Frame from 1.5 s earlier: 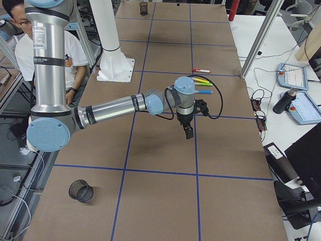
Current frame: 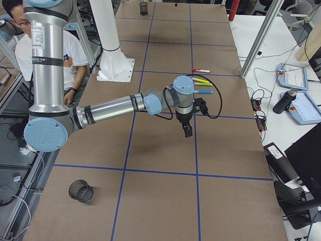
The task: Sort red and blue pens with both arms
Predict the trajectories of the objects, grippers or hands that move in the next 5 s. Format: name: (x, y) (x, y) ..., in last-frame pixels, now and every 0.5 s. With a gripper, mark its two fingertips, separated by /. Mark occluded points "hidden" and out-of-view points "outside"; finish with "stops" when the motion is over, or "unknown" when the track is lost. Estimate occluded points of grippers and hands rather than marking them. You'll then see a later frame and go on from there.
robot's left gripper: (176, 10)/(174, 13) (176, 10)/(174, 13) (176, 9)/(175, 12) (176, 9)/(175, 12) (176, 8)/(174, 11) (180, 14)/(178, 16) (185, 29)/(183, 33) (189, 48)/(187, 53) (193, 59)/(191, 64) (197, 65)/(195, 70) (197, 67)/(195, 72)
robot's right gripper: (182, 123)/(187, 136) (180, 124)/(185, 138) (179, 126)/(183, 140) (177, 125)/(182, 139) (176, 122)/(180, 136) (175, 120)/(179, 135) (174, 118)/(179, 132) (175, 115)/(180, 129) stops

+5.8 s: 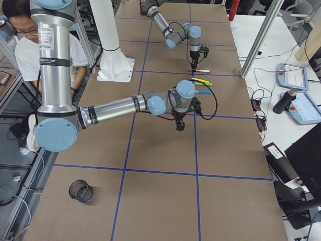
red and white pen: (201, 71) (200, 62) (199, 53) (197, 40) (195, 31) (195, 29) (194, 28) (194, 27) (194, 27) (188, 21) (182, 14)
robot's left gripper: (196, 70)/(195, 73) (196, 70)/(196, 71) (193, 58)/(193, 59) (190, 41)/(190, 42) (187, 31)/(187, 32) (186, 30)/(186, 31) (186, 30)/(186, 31) (186, 30)/(186, 31) (186, 30)/(186, 31) (181, 28)/(181, 29) (175, 19)/(175, 19)
robot's right gripper: (174, 115)/(178, 129) (175, 114)/(180, 127) (183, 97)/(186, 109) (188, 85)/(190, 94) (195, 85)/(197, 94) (196, 88)/(197, 95) (195, 89)/(197, 95) (196, 91)/(196, 94) (198, 89)/(198, 91) (200, 91)/(200, 93) (199, 93)/(198, 96)

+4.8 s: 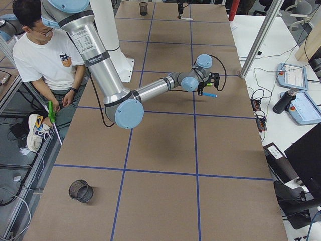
red and white pen: (185, 18) (177, 10) (167, 4) hidden hidden hidden hidden hidden (142, 2) (143, 3) (143, 5)
blue pen: (208, 94) (205, 97) (201, 103) (196, 106) (190, 106) (184, 107) (184, 108) (183, 109) (182, 110) (181, 112) (180, 115)
robot's left gripper: (178, 23)/(178, 23) (168, 15)/(169, 15) (160, 9)/(160, 10) (154, 8)/(154, 8) (149, 3)/(150, 3) outside/(144, 1) (137, 0)/(138, 1) (136, 2)/(137, 3) (136, 5)/(137, 5) (136, 5)/(138, 6) (139, 5)/(143, 7)
robot's right gripper: (199, 93)/(199, 95) (198, 94)/(198, 96) (196, 98)/(196, 100) (182, 102)/(182, 105) (178, 103)/(177, 105) (177, 103)/(176, 105) (176, 104)/(175, 106) (175, 104)/(174, 107) stops

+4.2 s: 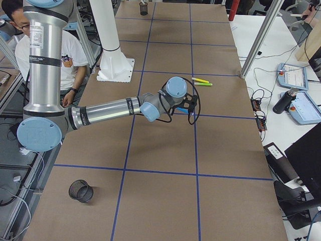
blue pen: (182, 110) (181, 113) (179, 117) (178, 121) (174, 145) (170, 168) (151, 182) (120, 188) (94, 188) (72, 184) hidden
robot's left gripper: (136, 5)/(137, 5) (136, 5)/(139, 7) (143, 5)/(147, 6) (154, 2)/(157, 4) outside/(166, 1) outside outside outside stops
robot's right gripper: (174, 105)/(173, 108) (174, 105)/(173, 108) (171, 104)/(170, 107) (170, 115)/(169, 118) (175, 137)/(174, 140) (166, 165)/(166, 168) (139, 183)/(139, 187) (109, 186)/(108, 190) (81, 182)/(80, 186) (60, 180)/(59, 183) (58, 182)/(56, 186)

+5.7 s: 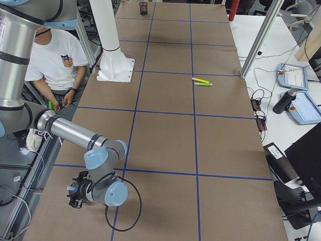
robot's left gripper: outside outside outside outside outside/(183, 2) (183, 1)/(183, 5) stops
robot's right gripper: (74, 180)/(69, 195) (113, 172)/(112, 192) (142, 174)/(144, 193) (161, 168)/(164, 187) (176, 154)/(179, 172) (178, 144)/(180, 161) (177, 136)/(179, 153) (175, 133)/(177, 150) stops

